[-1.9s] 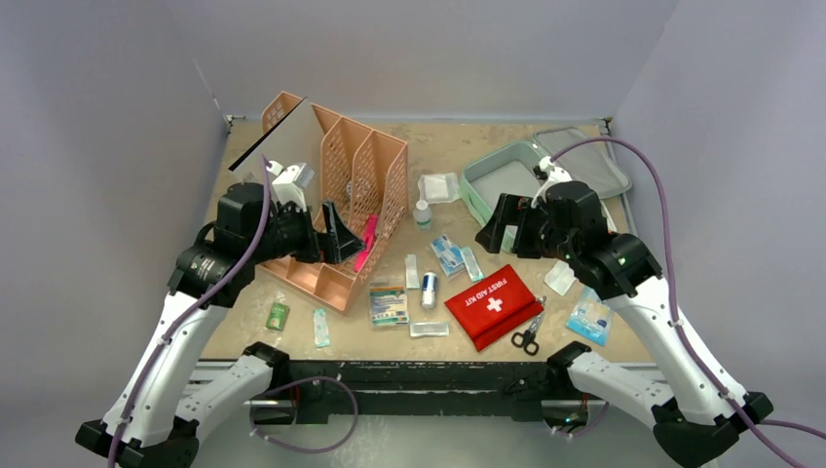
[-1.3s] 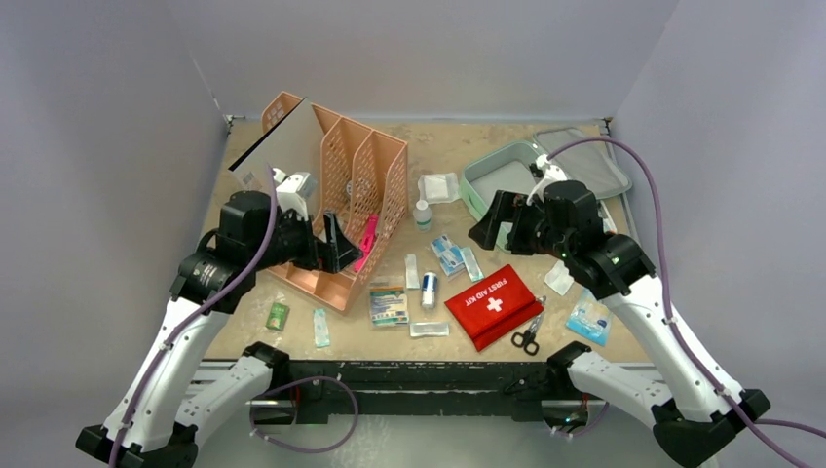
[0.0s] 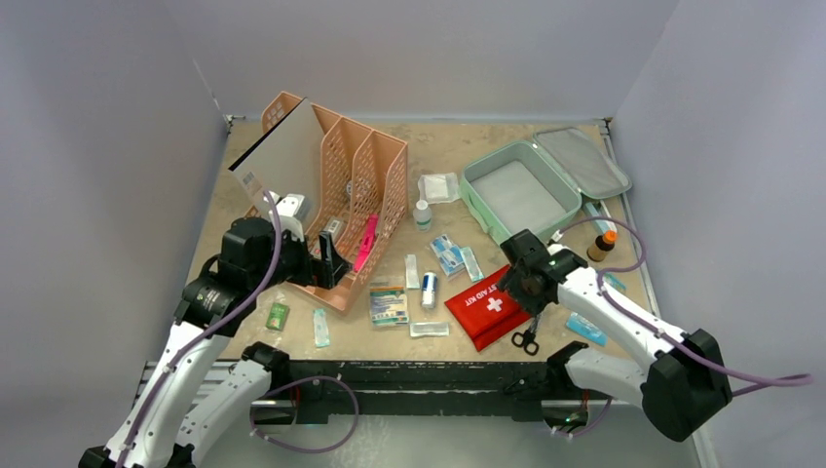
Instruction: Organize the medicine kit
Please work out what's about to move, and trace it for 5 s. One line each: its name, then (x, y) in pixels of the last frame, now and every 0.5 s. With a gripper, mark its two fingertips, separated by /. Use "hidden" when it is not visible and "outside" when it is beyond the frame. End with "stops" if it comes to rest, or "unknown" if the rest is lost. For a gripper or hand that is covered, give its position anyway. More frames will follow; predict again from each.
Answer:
red first aid pouch: (493, 306) (492, 309) (488, 304) (484, 288) (480, 272) (478, 260) (473, 256) (474, 247) (461, 254) (452, 257) (433, 254)
robot's left gripper: (315, 257)/(350, 265) (315, 257)/(350, 265) (315, 257)/(350, 265) (315, 257)/(349, 265) (335, 244)/(361, 248) (400, 236)/(421, 241) (461, 238)/(485, 251) (469, 234)/(484, 244) (461, 243)/(462, 244) (448, 246)/(450, 246) (430, 242)/(431, 242)
robot's right gripper: (504, 291)/(523, 306) (505, 299)/(519, 312) (516, 296)/(516, 296) (518, 280)/(518, 280) (500, 257)/(500, 257) (490, 236)/(490, 236) (488, 234)/(488, 234) (489, 229)/(489, 229) (492, 234)/(501, 245) (482, 243)/(493, 254) (458, 234)/(471, 248)

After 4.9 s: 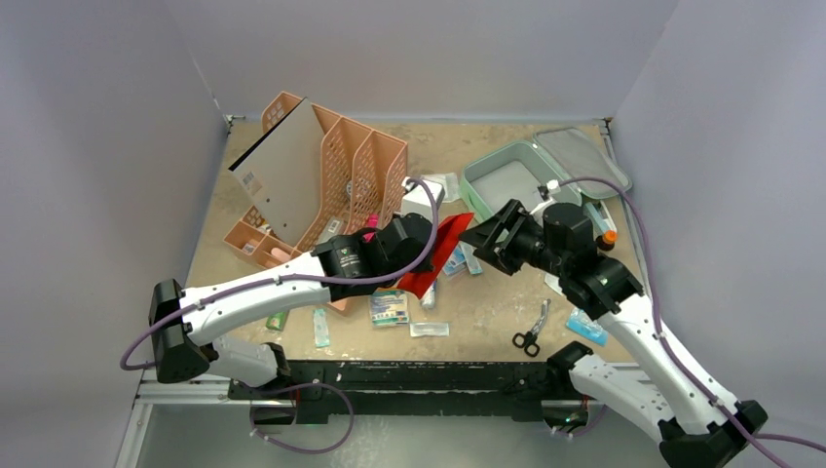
red first aid pouch: (434, 255) (431, 248) (424, 251) (398, 256) (374, 264) (362, 268) (356, 270) (360, 273) (366, 275) stops
narrow teal bandage packet: (471, 259) (471, 259) (471, 259) (471, 259) (471, 259) (471, 259) (472, 259) (479, 263) stops
robot's left gripper: (431, 243)/(432, 243) (425, 238)/(427, 238) (410, 242)/(412, 242) (385, 244)/(386, 245) (357, 251)/(359, 251) (341, 254)/(343, 254) (342, 256)/(343, 256) (344, 257)/(346, 257) (352, 261)/(353, 262) stops
robot's right gripper: (461, 234)/(474, 249) (457, 242)/(459, 244) (459, 247)/(464, 250) (467, 248)/(481, 255) (476, 252)/(492, 255) (458, 257)/(472, 255) (467, 267)/(477, 263) (478, 262)/(478, 262) (470, 252)/(470, 252) (475, 268)/(483, 267) (477, 272)/(486, 271)

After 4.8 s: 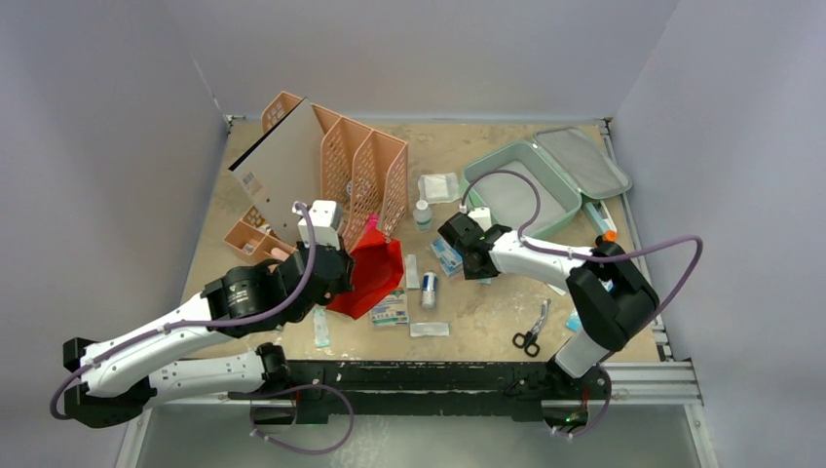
red first aid pouch: (366, 273) (369, 273) (372, 274) (383, 272) (395, 266) (398, 258) (395, 255) (393, 257) (391, 264) (386, 271) (379, 274)
narrow teal bandage packet: (485, 268) (480, 263) (475, 258) (462, 250) (434, 240) (412, 244) hidden hidden hidden (375, 271) (367, 274)
robot's left gripper: (352, 259)/(353, 259) (350, 259)/(351, 259) (351, 259)/(352, 259) (370, 258)/(372, 258) (380, 254)/(381, 254) (383, 246)/(384, 246) (379, 242)/(380, 242) (377, 243)/(378, 243) (378, 252)/(379, 252) (376, 258)/(377, 258) (370, 259)/(371, 260)
robot's right gripper: (477, 272)/(487, 271) (478, 270)/(481, 270) (485, 274)/(485, 274) (465, 260)/(465, 260) (436, 246)/(436, 246) (414, 250)/(414, 250) (402, 252)/(406, 255) (423, 248)/(433, 252) (488, 233)/(508, 239) (529, 259)/(546, 266) (545, 262)/(558, 269)

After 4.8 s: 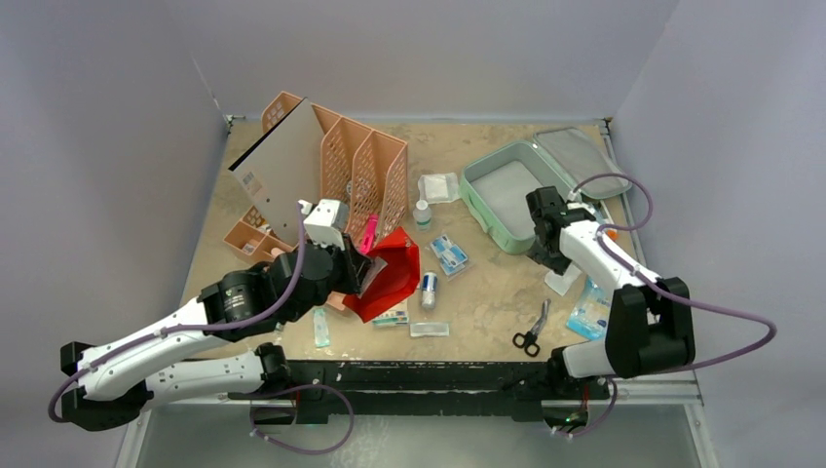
red first aid pouch: (382, 274) (374, 273) (365, 272) (367, 275) (375, 274) (395, 266) (417, 259) (443, 248) (441, 245) (420, 248) (398, 249)
narrow teal bandage packet: (370, 274) (361, 275) (352, 277) (354, 280) (362, 279) (381, 271) hidden (440, 253) (430, 254) (411, 255) (390, 256)
square white gauze packet: (561, 277) (561, 277) (560, 278) (530, 276) (503, 262) (480, 231) (470, 222) (460, 233) (445, 241) (424, 247) (401, 252)
robot's left gripper: (371, 259)/(372, 260) (365, 259)/(367, 259) (351, 259)/(353, 259) (349, 261)/(350, 261) (360, 264)/(362, 264) (376, 256)/(378, 256) (401, 245)/(402, 245) (430, 233)/(431, 233) (439, 235)/(440, 234) (424, 236)/(425, 236) (378, 238)/(379, 238)
robot's right gripper: (542, 262)/(557, 270) (544, 270)/(556, 277) (545, 274)/(546, 275) (532, 264)/(532, 264) (502, 254)/(502, 254) (486, 227)/(486, 227) (482, 223)/(482, 223) (471, 236)/(471, 236) (467, 241)/(467, 241) (460, 229)/(465, 232) (466, 244)/(472, 245)

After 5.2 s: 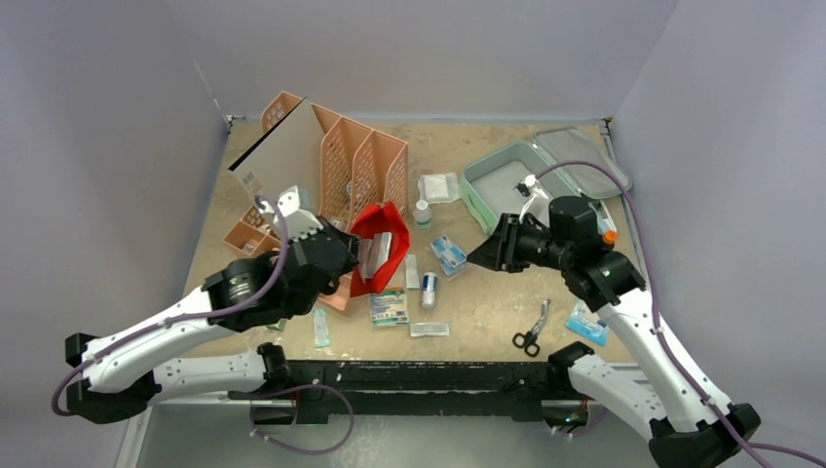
red first aid pouch: (378, 248) (360, 253) (341, 258) (323, 264) (336, 264) (349, 265) (364, 265) (379, 264) (381, 263) (371, 263) (353, 259)
narrow teal bandage packet: (365, 257) (347, 262) (329, 267) (311, 271) (324, 271) (336, 271) (353, 271) (369, 270) (372, 268) (362, 264) (342, 262)
square white gauze packet: (379, 252) (361, 257) (344, 262) (326, 267) (338, 268) (351, 268) hidden hidden hidden (375, 264) (357, 262)
long grey-white dressing packet: (430, 330) hidden hidden hidden hidden (423, 288) (408, 274) (392, 259) (379, 256) (368, 263) (348, 262)
robot's left gripper: (356, 238)/(358, 237) (328, 245)/(329, 244) (314, 249)/(315, 249) (302, 253)/(303, 252) (301, 253)/(302, 253) (328, 253)/(330, 253) (360, 253)/(361, 252) (368, 252)/(369, 251) (362, 251)/(363, 251) (352, 252)/(353, 251) (331, 248)/(333, 248)
robot's right gripper: (468, 256)/(475, 256) (433, 306)/(440, 300) (421, 327)/(423, 315) (416, 332)/(416, 319) (410, 311)/(410, 311) (419, 270)/(419, 270) (397, 239)/(397, 239) (388, 233)/(388, 233) (380, 232)/(388, 234) (382, 235)/(397, 235) (417, 247)/(433, 244)

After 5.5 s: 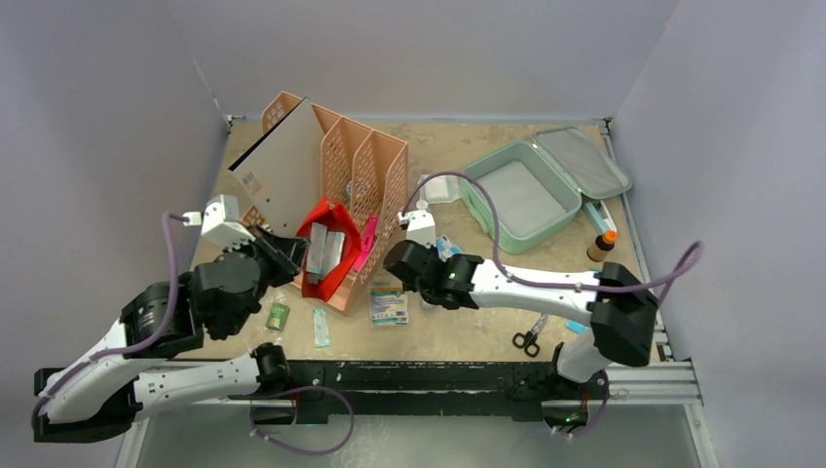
red first aid pouch: (328, 248) (312, 252) (307, 254) (307, 255) (307, 255) (307, 255) (307, 255) (308, 255) (337, 260) (362, 259) (370, 259)
narrow teal bandage packet: (316, 249) (301, 252) (297, 254) (297, 255) (297, 255) (297, 255) (297, 255) (297, 255) (324, 259) (351, 259) (360, 260)
square white gauze packet: (332, 252) (317, 255) (312, 257) (312, 257) (312, 257) (312, 257) (312, 257) (313, 257) (340, 262) (365, 261) (372, 261)
long grey-white dressing packet: (323, 252) (308, 255) (303, 257) (303, 257) (303, 257) (303, 257) (303, 257) (304, 257) (331, 261) (357, 261) (364, 262)
narrow white bandage packet: hidden hidden hidden hidden hidden hidden hidden hidden (418, 238) (392, 239) (369, 249)
robot's left gripper: (306, 239)/(308, 238) (286, 242)/(287, 242) (286, 243)/(287, 243) (286, 244)/(287, 244) (286, 244)/(287, 244) (286, 244)/(287, 244) (286, 244)/(287, 244) (287, 244)/(288, 244) (317, 248)/(318, 247) (345, 246)/(346, 246) (354, 246)/(355, 245)
robot's right gripper: (407, 270)/(419, 267) (399, 276)/(409, 273) (403, 276)/(413, 273) (410, 274)/(411, 274) (411, 264)/(411, 264) (407, 266)/(417, 263) (404, 266)/(416, 262) (409, 256)/(409, 256) (420, 228)/(420, 228) (389, 231)/(389, 231) (375, 240)/(375, 241)

